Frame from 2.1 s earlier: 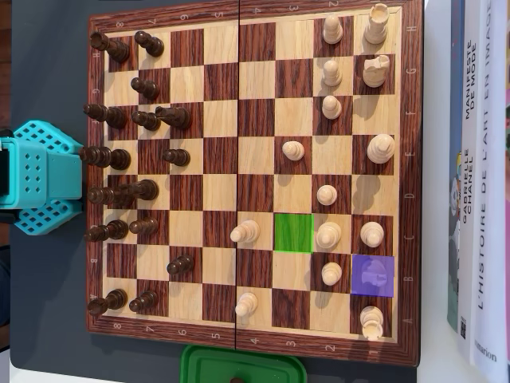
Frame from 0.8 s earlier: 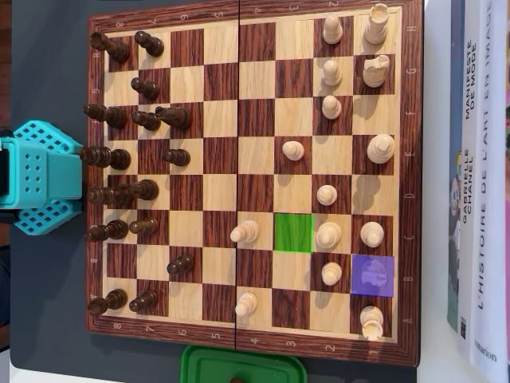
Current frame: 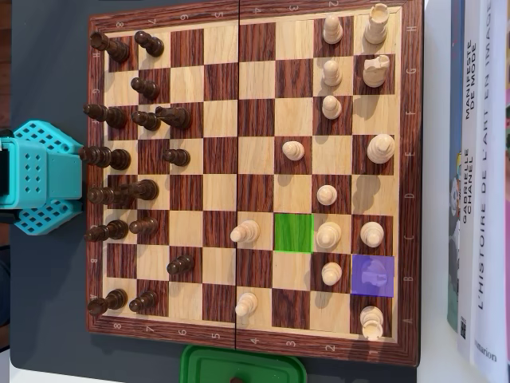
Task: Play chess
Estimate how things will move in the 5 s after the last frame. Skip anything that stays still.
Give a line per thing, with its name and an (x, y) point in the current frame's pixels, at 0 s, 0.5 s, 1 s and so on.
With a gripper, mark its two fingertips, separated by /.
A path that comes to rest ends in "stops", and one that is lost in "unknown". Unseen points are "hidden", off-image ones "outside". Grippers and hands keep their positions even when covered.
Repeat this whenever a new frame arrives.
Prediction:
gripper: outside outside outside outside outside outside outside (133, 177)/(130, 209) (139, 199)/(135, 225) (176, 206)/(174, 231) (224, 240)/(221, 264)

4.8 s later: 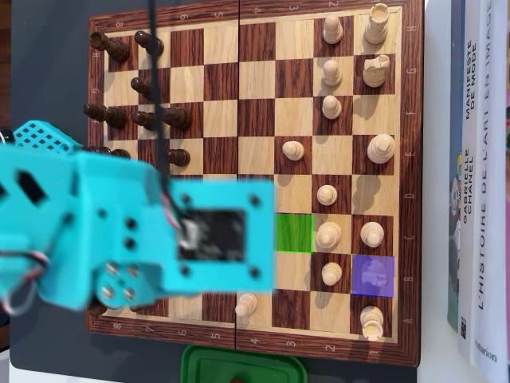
gripper: (221, 226)/(219, 251) (279, 258)/(276, 283) (327, 270)/(325, 284) (349, 254)/(348, 265) (363, 248)/(362, 268) (375, 256)/(374, 276) (377, 260)/(377, 280) (383, 267)/(382, 287) (377, 262)/(376, 281) (376, 261)/(375, 280) (375, 262)/(375, 277)

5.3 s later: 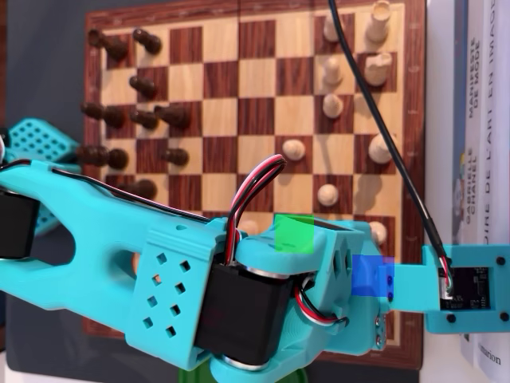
gripper: (375, 263)/(375, 267) (376, 263)/(375, 267) (376, 263)/(375, 267) (381, 267)/(380, 271) (386, 277)/(386, 282) (356, 274)/(356, 279) (295, 262)/(295, 267) (257, 245)/(257, 249) (266, 229)/(266, 233) (273, 226)/(273, 230) (277, 218)/(277, 222)

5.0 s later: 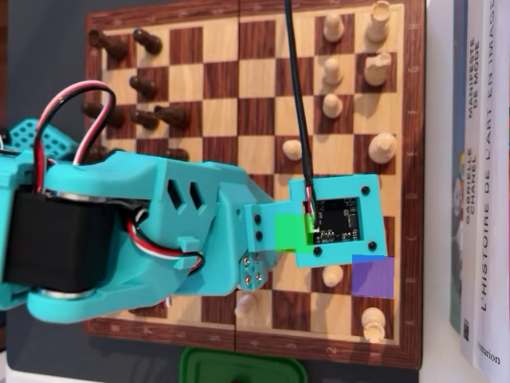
gripper: (277, 218)/(277, 222) (278, 218)/(278, 222) (284, 221)/(284, 225) (289, 226)/(289, 230) (289, 226)/(289, 232) (289, 226)/(289, 237) (290, 225)/(290, 245) (274, 213)/(275, 235) (226, 208)/(225, 232) (200, 207)/(197, 237) (140, 156)/(135, 196)

